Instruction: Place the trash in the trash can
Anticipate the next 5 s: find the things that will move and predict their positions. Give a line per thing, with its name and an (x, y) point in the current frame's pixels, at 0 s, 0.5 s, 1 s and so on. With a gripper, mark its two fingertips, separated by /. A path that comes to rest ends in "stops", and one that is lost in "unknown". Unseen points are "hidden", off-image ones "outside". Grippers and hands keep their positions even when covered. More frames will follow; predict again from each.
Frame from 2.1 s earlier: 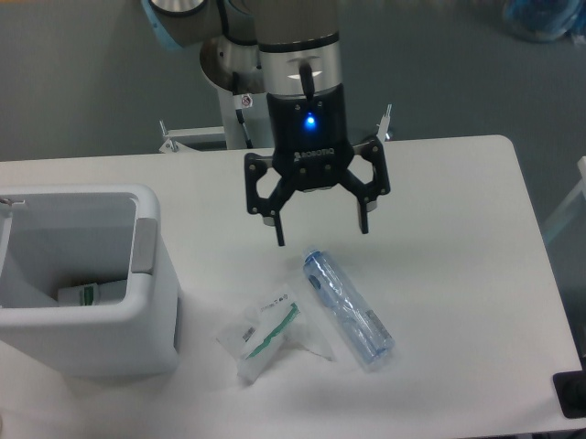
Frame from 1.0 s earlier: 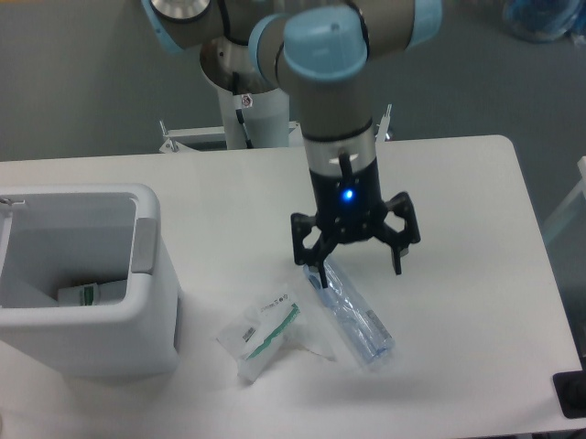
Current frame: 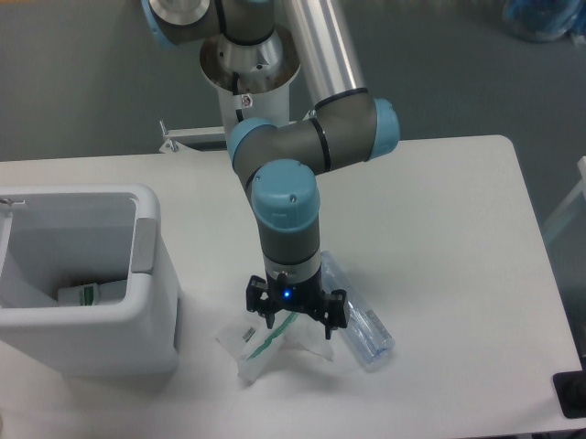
clear plastic bag with green stripe: (271, 336) (271, 336) (271, 336) (273, 344) (276, 359) (301, 369) (276, 318) (163, 226) (94, 222) (77, 248) (59, 275)
gripper: (331, 335)/(278, 327) (312, 338)/(263, 324) (308, 341)/(261, 325) (296, 339)/(274, 332) (287, 340)/(282, 338) (317, 337)/(310, 336) (285, 269)/(275, 268) (155, 162)/(144, 159) (74, 194)/(65, 190) (73, 237)/(64, 232) (71, 249)/(61, 244)

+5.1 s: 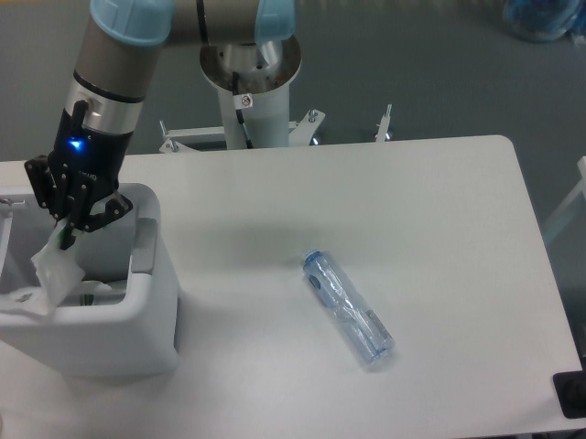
gripper: (73, 250)/(63, 245) (91, 241)/(39, 214) (230, 214)/(159, 198) (388, 242)/(335, 251) (420, 298)/(378, 317) (426, 313)/(387, 334) (417, 325)/(377, 346) (406, 330)/(367, 351) (402, 335)/(362, 355) (405, 337)/(366, 358) (401, 340)/(363, 360)

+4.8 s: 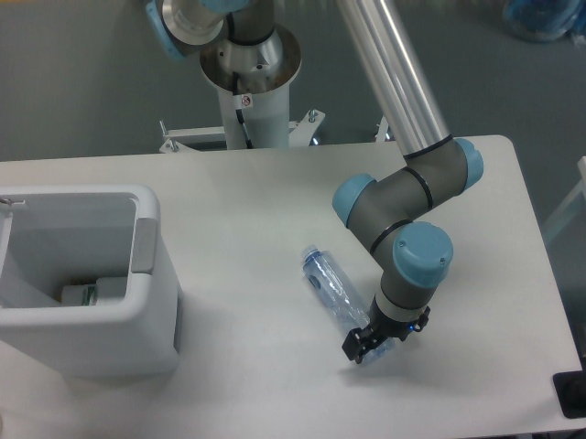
clear plastic bottle: (348, 309) (348, 309) (348, 309) (348, 308) (348, 306) (346, 305) (360, 294) (370, 294) (287, 285) (170, 267) (91, 261)
gripper: (403, 339)/(363, 360) (399, 342)/(362, 362) (398, 343)/(363, 362) (399, 343)/(365, 362) (395, 346)/(366, 362) (394, 346)/(366, 361) (408, 335)/(378, 351) (441, 327)/(397, 342) (342, 320)/(279, 323) (196, 294)/(119, 284) (113, 307)/(38, 292)

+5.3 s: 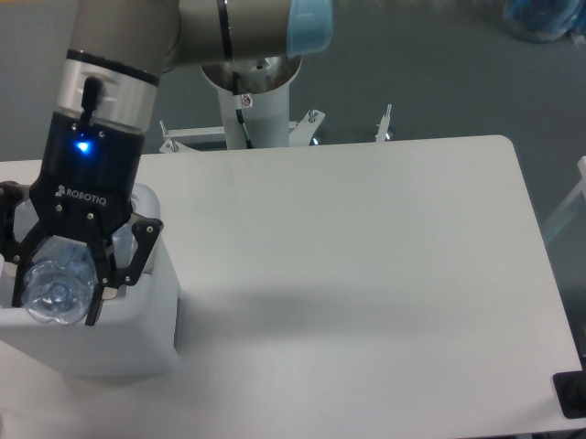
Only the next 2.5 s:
clear plastic bottle: (75, 268) (70, 275) (65, 284) (68, 268) (94, 281) (112, 289)
gripper: (94, 314)/(26, 299) (87, 319)/(22, 303) (78, 338)/(16, 322) (81, 311)/(22, 294) (86, 317)/(22, 299) (189, 286)/(105, 279)

